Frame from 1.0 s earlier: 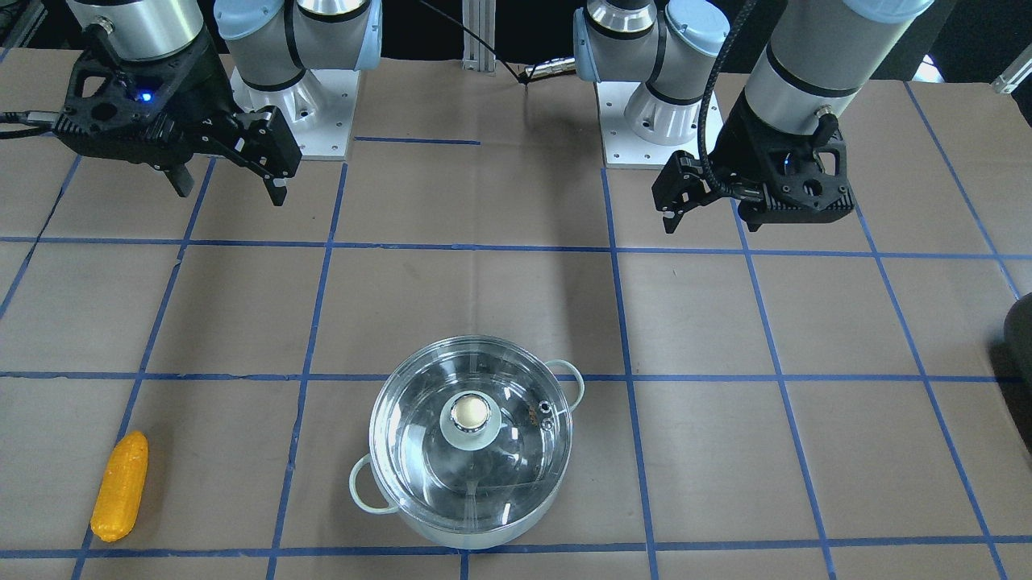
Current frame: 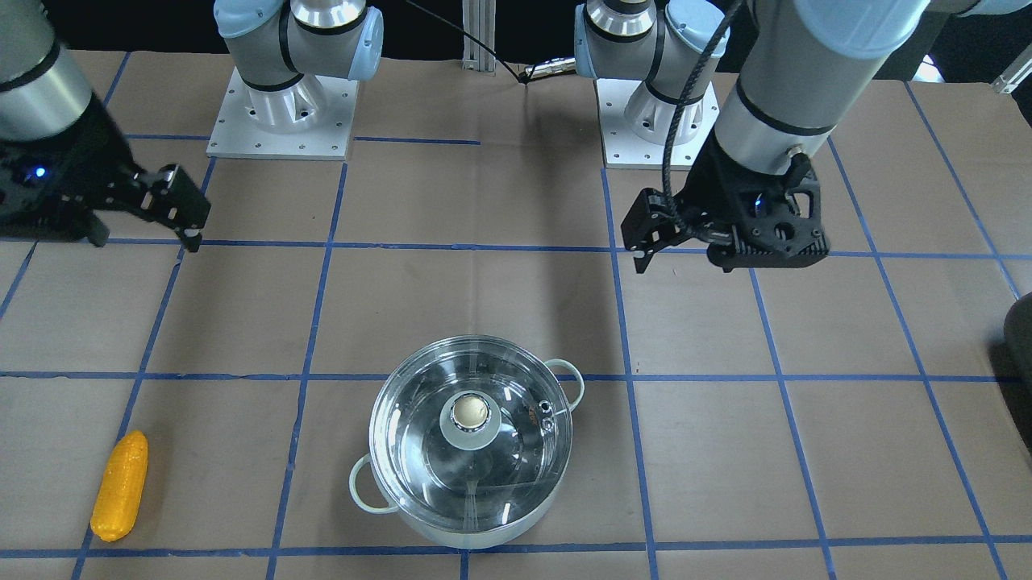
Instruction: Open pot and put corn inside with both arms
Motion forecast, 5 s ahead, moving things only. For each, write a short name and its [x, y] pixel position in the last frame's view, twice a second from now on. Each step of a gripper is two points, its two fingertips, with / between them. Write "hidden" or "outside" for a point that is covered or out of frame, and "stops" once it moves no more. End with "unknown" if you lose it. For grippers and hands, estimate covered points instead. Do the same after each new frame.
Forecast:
yellow corn cob: [119, 485] [119, 485] [118, 485] [115, 486] [153, 478] [246, 458] [339, 438] [413, 436] [464, 455] stops
glass pot lid with knob: [471, 432] [471, 432] [471, 432] [471, 432] [514, 432] [617, 432] [719, 432] [762, 438] [730, 452] stops
robot's left gripper: [716, 269]/[637, 269] [565, 377]/[483, 379] [509, 412]/[432, 416] [509, 409]/[436, 412] [492, 413]/[452, 414] [529, 395]/[485, 397] [738, 400]/[695, 396] [798, 427]/[763, 422] [757, 437]/[726, 433] [768, 425]/[709, 416] [817, 335]/[745, 325]
robot's right gripper: [198, 249]/[112, 244] [119, 386]/[39, 391] [142, 458]/[74, 465] [152, 475]/[98, 481] [133, 467]/[105, 470] [121, 413]/[89, 416] [294, 398]/[261, 402] [461, 414]/[430, 417] [481, 436]/[453, 439] [482, 444]/[454, 447] [495, 420]/[426, 427]

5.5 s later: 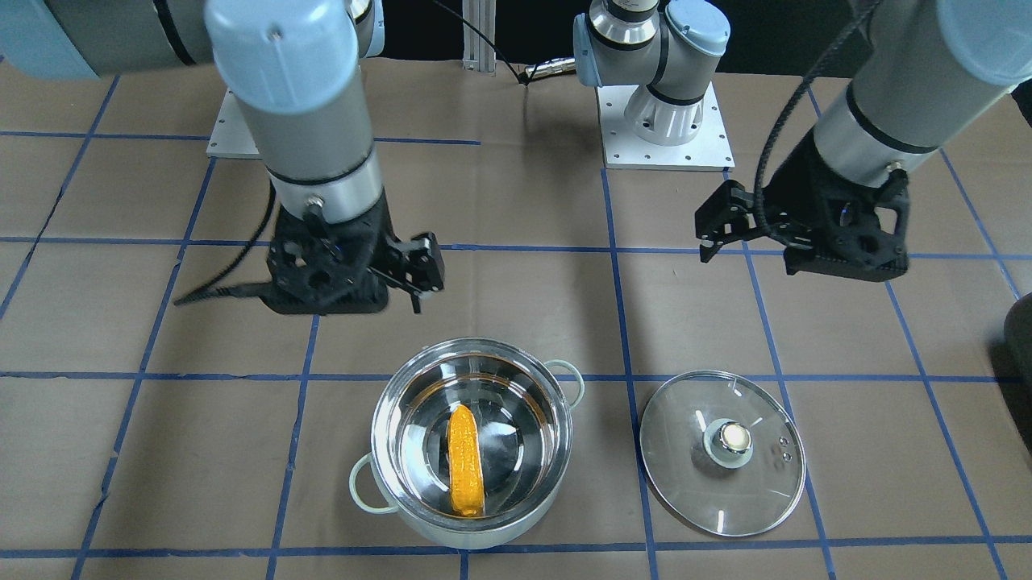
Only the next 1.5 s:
robot's left gripper: [783, 268]/[705, 257] [718, 261]/[641, 249] [725, 263]/[647, 252] [732, 263]/[654, 254]
robot's right gripper: [416, 309]/[333, 311] [312, 187]/[225, 191] [308, 180]/[222, 186] [305, 180]/[218, 185]

